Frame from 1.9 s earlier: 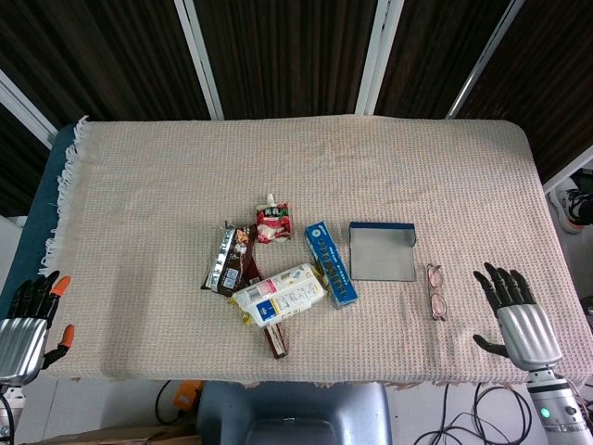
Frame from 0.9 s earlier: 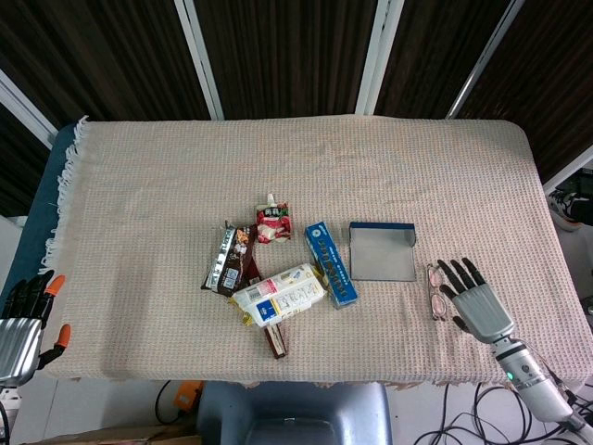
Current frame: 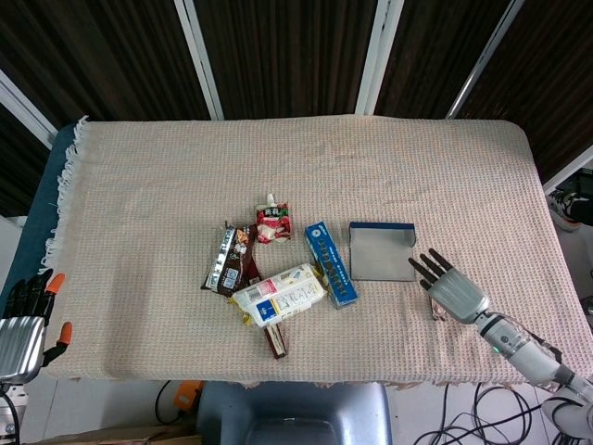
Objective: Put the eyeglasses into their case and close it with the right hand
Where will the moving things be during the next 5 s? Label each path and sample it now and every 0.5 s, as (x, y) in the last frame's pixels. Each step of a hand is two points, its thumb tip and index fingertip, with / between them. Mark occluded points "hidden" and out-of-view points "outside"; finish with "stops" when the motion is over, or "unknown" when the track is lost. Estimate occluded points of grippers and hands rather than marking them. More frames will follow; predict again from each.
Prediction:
thin-framed eyeglasses: (436, 292) (442, 293) (448, 294) (447, 293) (443, 291) (433, 285) (416, 269) (393, 252) (382, 244) (379, 241) (379, 240)
right robot hand: (434, 292)/(421, 282) (439, 291)/(431, 283) (446, 292)/(439, 285) (443, 291)/(435, 283) (440, 290)/(432, 283) (431, 282)/(424, 275) (417, 264)/(412, 256) (397, 251)/(392, 239) (386, 245)/(382, 233) (382, 242)/(379, 230) (382, 240)/(380, 229)

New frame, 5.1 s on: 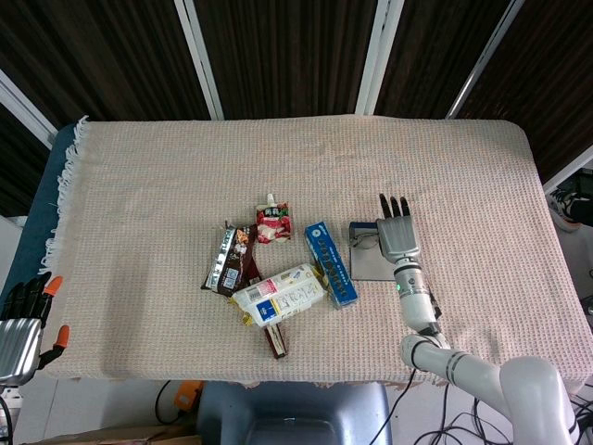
thin-framed eyeglasses: (379, 240) (380, 240) (381, 242) (381, 242) (380, 240) (377, 235) (376, 231) (375, 234) (376, 257) (378, 267) (373, 257)
dark blue folding glasses case: (382, 251) (382, 251) (382, 251) (382, 251) (381, 249) (379, 242) (377, 236) (376, 235) (378, 255) (380, 266) (374, 254)
right robot hand: (383, 240)/(380, 229) (385, 240)/(380, 221) (392, 257)/(383, 224) (398, 282)/(385, 248) (395, 283)/(383, 254) (393, 275)/(383, 248) (392, 262)/(384, 238) (389, 255)/(383, 236) (390, 274)/(386, 256) (395, 280)/(393, 262) (391, 265)/(390, 245)

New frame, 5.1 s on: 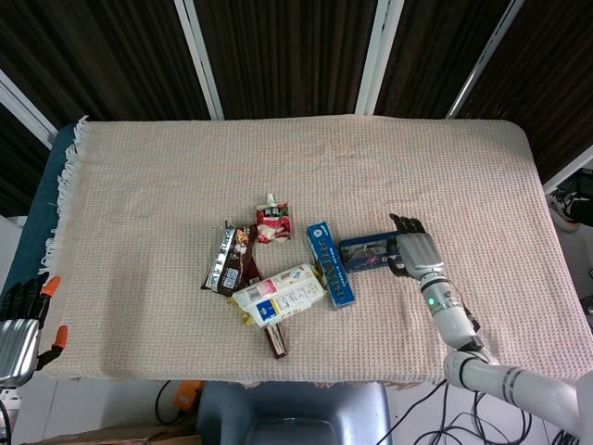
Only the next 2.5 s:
dark blue folding glasses case: (372, 251) (371, 245) (369, 242) stops
right robot hand: (390, 261)/(389, 241) (388, 248)/(388, 226) (384, 237)/(382, 214) (393, 234)/(380, 192) (396, 261)/(387, 207) (457, 327)/(459, 269)

